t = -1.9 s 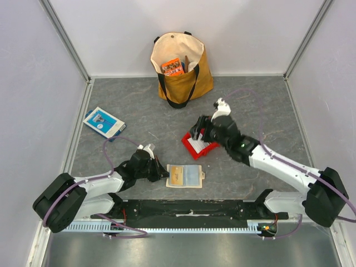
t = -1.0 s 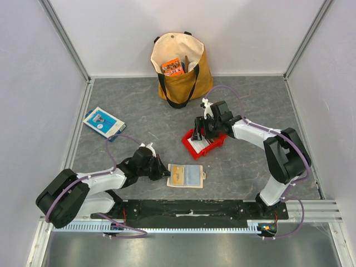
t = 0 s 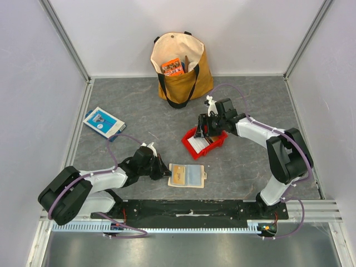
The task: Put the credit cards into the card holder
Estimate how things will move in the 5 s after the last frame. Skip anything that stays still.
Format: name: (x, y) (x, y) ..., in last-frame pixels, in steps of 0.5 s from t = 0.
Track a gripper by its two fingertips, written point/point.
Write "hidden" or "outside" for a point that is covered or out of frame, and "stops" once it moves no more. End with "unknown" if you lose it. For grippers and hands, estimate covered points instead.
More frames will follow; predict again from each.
gold credit card: (209, 138) (209, 138) (207, 138) (202, 139) (202, 140) (204, 139) (209, 136) (213, 128) (200, 153) (186, 168) (176, 166)
robot's right gripper: (195, 137)/(205, 135) (196, 138)/(202, 137) (200, 136)/(201, 136) (205, 135)/(205, 135) (202, 141)/(202, 140) (205, 138)/(205, 138) (214, 132)/(214, 132) (213, 122)/(213, 122) (199, 154)/(199, 154) (187, 171)/(187, 171) (179, 164)/(179, 164)

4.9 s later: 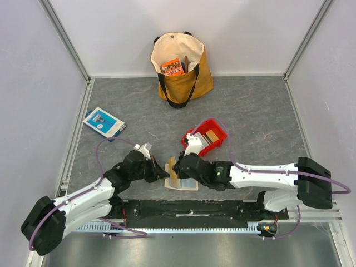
gold credit card: (173, 169) (186, 160) (191, 166) hidden (187, 177) (178, 173) (186, 167) (196, 170) (197, 173) (191, 171) (201, 172)
robot's right gripper: (174, 166)/(174, 166) (186, 159)/(186, 159) (191, 165)/(191, 165) (195, 173)/(195, 173) (187, 175)/(187, 175) (175, 173)/(175, 173) (178, 166)/(178, 166) (201, 171)/(201, 171) (197, 172)/(197, 172) (190, 169)/(190, 169) (201, 169)/(201, 169)

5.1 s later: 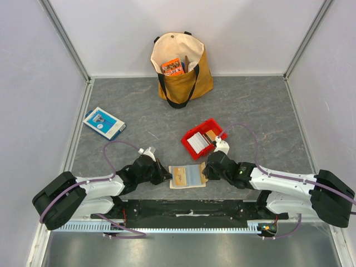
gold credit card: (203, 172) (196, 172) (188, 171) (175, 172) (188, 170) (192, 174) (192, 174) (191, 174) (189, 175) (187, 175) (184, 175)
robot's right gripper: (203, 171)/(203, 171) (196, 171)/(196, 171) (189, 170)/(189, 170) (176, 172)/(176, 172) (187, 165)/(187, 165) (193, 172)/(193, 172) (192, 172)/(192, 172) (191, 173)/(191, 173) (188, 175)/(188, 175) (187, 175)/(195, 177) (184, 175)/(190, 175)

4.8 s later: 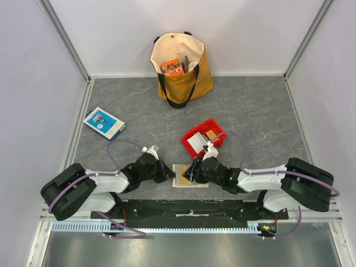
robot's right gripper: (183, 175)/(191, 175) (184, 177)/(187, 177) (183, 164)/(194, 163) (198, 135)/(212, 133) (196, 136)/(209, 134) (196, 138)/(208, 137) (196, 139)/(206, 137) (198, 138)/(204, 137) (199, 137)/(203, 136) (201, 136)/(202, 136) (205, 134)/(205, 134)

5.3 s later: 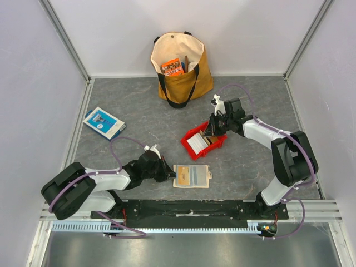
gold credit card: (211, 137) (210, 138) (209, 140) (209, 140) (208, 140) (208, 140) (205, 140) (202, 140) (202, 141) (204, 138) (205, 133)
robot's right gripper: (203, 135)/(203, 135) (201, 139)/(202, 139) (198, 136)/(205, 136) (192, 143)/(201, 142) (194, 141)/(199, 140) (196, 141)/(198, 140) (200, 137)/(200, 137) (201, 140)/(201, 140) (201, 139)/(201, 139) (202, 141)/(202, 141) (205, 125)/(205, 125)

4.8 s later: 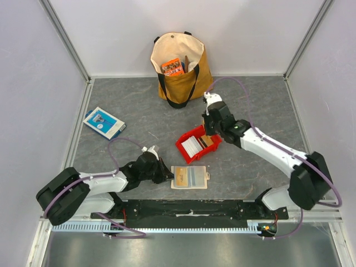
gold credit card: (206, 129) (202, 142) (199, 147) (195, 151) (193, 154) (191, 157) (182, 175) stops
robot's left gripper: (175, 177)/(175, 177) (157, 177)/(167, 173) (172, 170)/(178, 168) (185, 158)/(188, 158) (190, 157)/(191, 156) (188, 160)/(188, 160) (180, 178)/(180, 178) (179, 180)/(179, 180) (182, 177)/(182, 177) (183, 178)/(183, 178) (181, 176)/(181, 176)
robot's right gripper: (206, 127)/(206, 127) (200, 141)/(200, 141) (194, 150)/(194, 150) (192, 152)/(192, 152) (191, 152)/(191, 152) (193, 154)/(196, 155) (204, 166)/(208, 167) (205, 171)/(211, 172) (202, 173)/(208, 173) (200, 173)/(206, 173) (199, 172)/(204, 172)

